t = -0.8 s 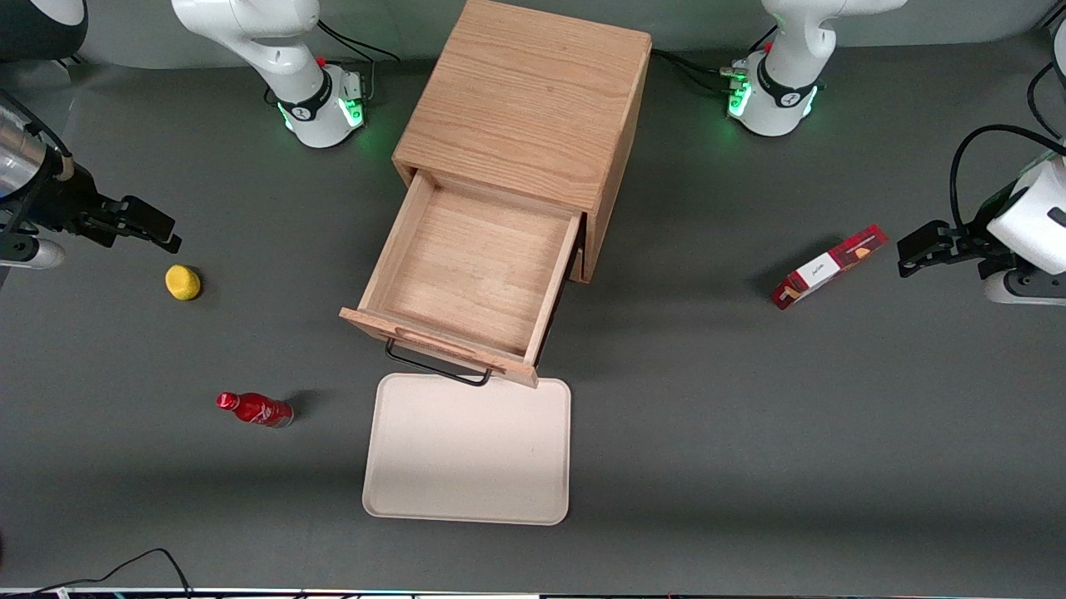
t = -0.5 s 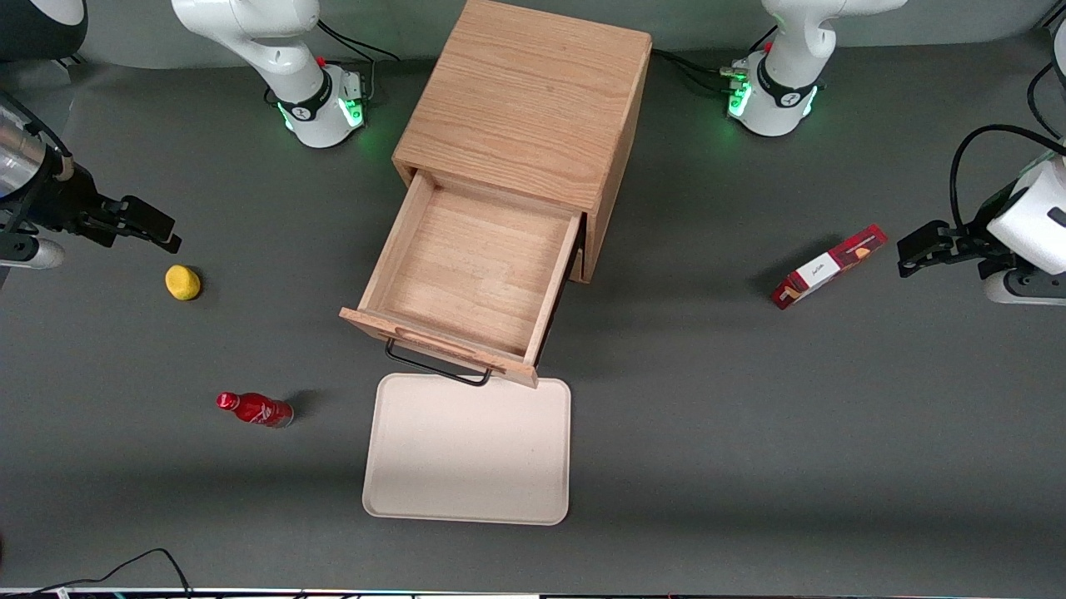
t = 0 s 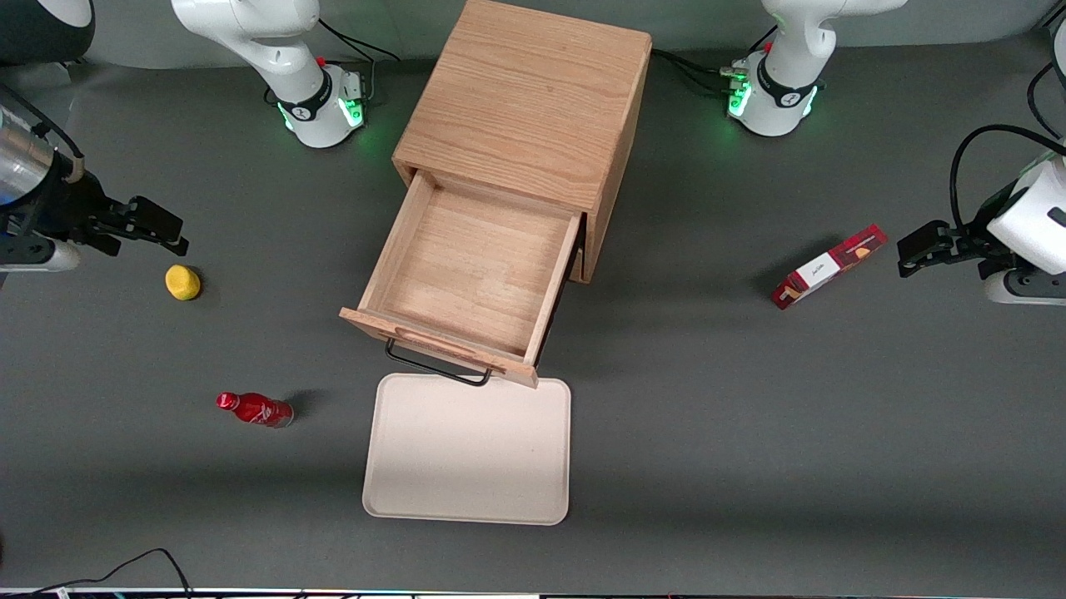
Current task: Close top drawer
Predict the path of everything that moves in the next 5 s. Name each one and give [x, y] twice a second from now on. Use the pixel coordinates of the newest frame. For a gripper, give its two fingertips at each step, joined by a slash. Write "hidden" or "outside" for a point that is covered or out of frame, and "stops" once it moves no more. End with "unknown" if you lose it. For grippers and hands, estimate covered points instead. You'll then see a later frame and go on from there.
wooden top drawer: [470, 273] [470, 273] [470, 273] [470, 273] [470, 273] [470, 273] [470, 273] [472, 269] [477, 254] [483, 238] [489, 221]
gripper: [122, 251]/[184, 250] [193, 343]/[250, 318] [288, 418]/[332, 376] [372, 411]/[407, 367] [387, 405]/[421, 360] [392, 403]/[425, 359] [395, 404]/[428, 361] [398, 402]/[431, 359] [412, 390]/[443, 346] [421, 370]/[451, 325] [428, 347]/[456, 302]

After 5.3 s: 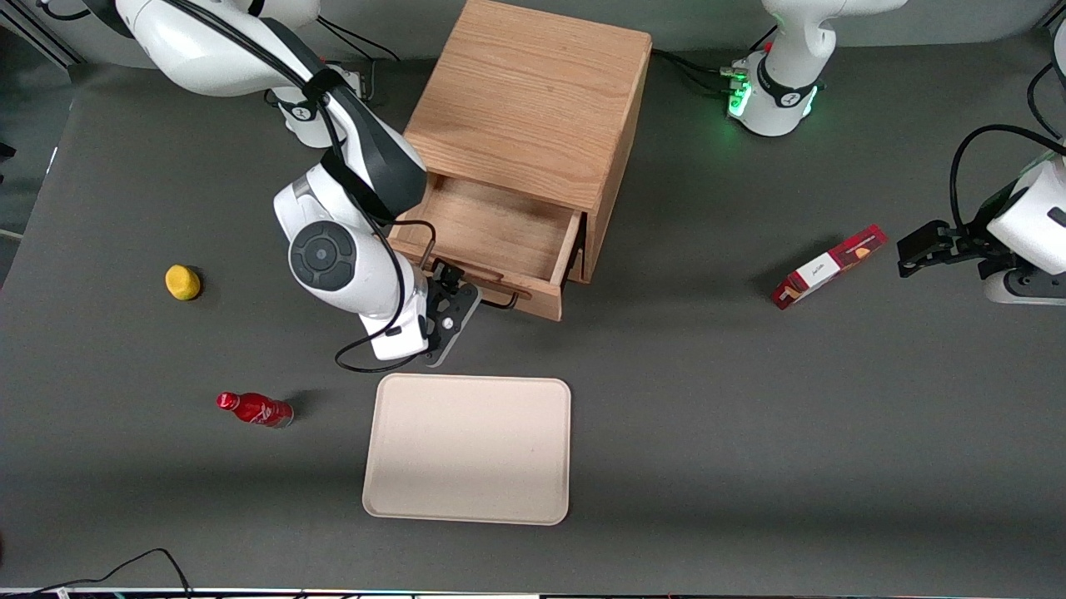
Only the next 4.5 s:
wooden top drawer: [493, 211] [500, 194] [507, 176] [511, 164] [515, 155] stops
gripper: [428, 337]/[456, 292] [440, 316]/[468, 272] [451, 297]/[478, 253] [460, 282]/[487, 238] [469, 271]/[495, 227] [467, 264]/[494, 220] [452, 250]/[481, 203] [373, 271]/[416, 226] [201, 250]/[264, 232] [111, 251]/[171, 252]

